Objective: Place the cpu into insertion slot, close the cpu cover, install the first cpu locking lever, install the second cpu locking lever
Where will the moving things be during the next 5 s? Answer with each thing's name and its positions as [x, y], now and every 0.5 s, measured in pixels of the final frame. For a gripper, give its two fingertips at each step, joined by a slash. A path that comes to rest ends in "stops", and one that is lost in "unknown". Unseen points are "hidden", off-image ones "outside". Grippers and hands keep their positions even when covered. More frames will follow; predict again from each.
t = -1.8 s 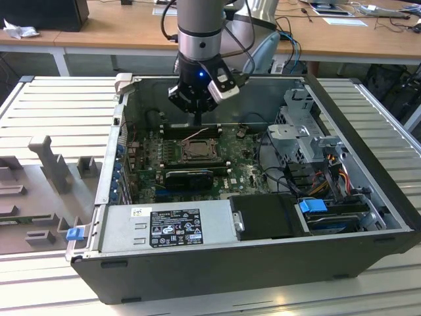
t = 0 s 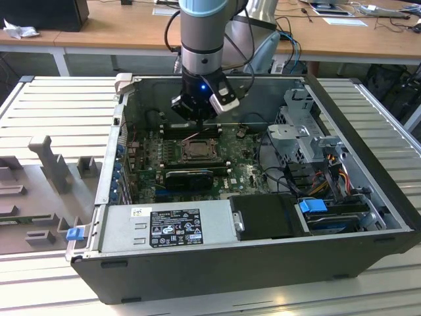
gripper: [199, 137]/[199, 137] [201, 137]/[201, 137] [202, 138]/[202, 138] [203, 141]/[203, 141] [204, 142]/[204, 142] [204, 143]/[204, 143] [205, 144]/[204, 144] [205, 146]/[205, 146] [205, 145]/[205, 145] [205, 142]/[205, 142] [205, 139]/[205, 139]

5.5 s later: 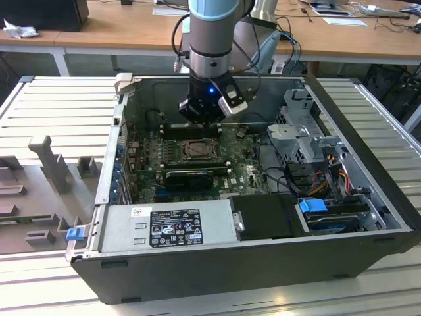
gripper: [206, 140]/[205, 140] [206, 141]/[205, 141] [206, 142]/[206, 142] [206, 137]/[206, 137] [207, 138]/[206, 138] [207, 141]/[207, 141] [208, 146]/[208, 146] [208, 146]/[208, 146] [209, 148]/[208, 148] [208, 152]/[208, 152] [209, 156]/[209, 156]

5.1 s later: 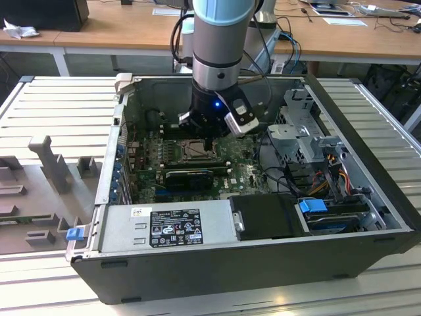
metal CPU locking lever: [199, 153] [199, 153] [199, 153] [199, 154] [199, 155] [198, 158] [198, 160] stops
gripper: [209, 156]/[209, 156] [208, 159]/[208, 159] [207, 160]/[206, 160] [204, 160]/[204, 160] [200, 161]/[200, 161] [196, 163]/[196, 163] [195, 166]/[195, 166] [195, 167]/[195, 167] [193, 168]/[193, 168] [189, 169]/[188, 169] [183, 169]/[183, 169]

